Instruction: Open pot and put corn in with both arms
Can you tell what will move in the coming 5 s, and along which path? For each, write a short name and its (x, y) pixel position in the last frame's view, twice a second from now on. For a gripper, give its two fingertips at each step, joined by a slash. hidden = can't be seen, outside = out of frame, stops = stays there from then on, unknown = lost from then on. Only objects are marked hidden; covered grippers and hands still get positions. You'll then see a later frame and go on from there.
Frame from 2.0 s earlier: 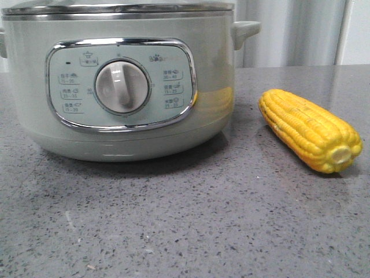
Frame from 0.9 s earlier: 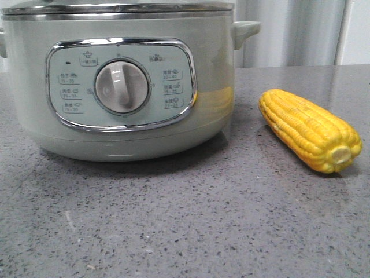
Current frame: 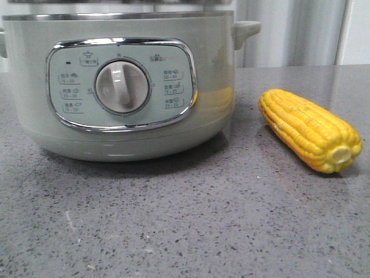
glass pot lid: (119, 0) hidden hidden hidden hidden hidden (6, 126) (7, 129) (8, 132) stops

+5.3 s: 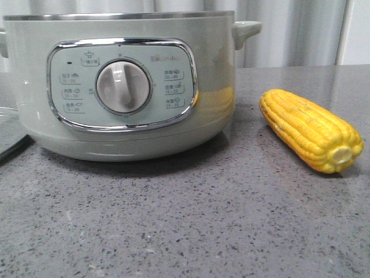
yellow corn cob: (310, 130) (310, 130) (305, 129) (323, 83) (342, 37) hidden (171, 1) (159, 6) hidden hidden hidden
right gripper: outside (311, 96)/(358, 100) (279, 126)/(331, 121) (314, 84)/(347, 79) (349, 42)/(363, 37) outside outside (127, 9)/(179, 8) (126, 9)/(178, 9) (125, 8)/(177, 11) (123, 8)/(175, 13)

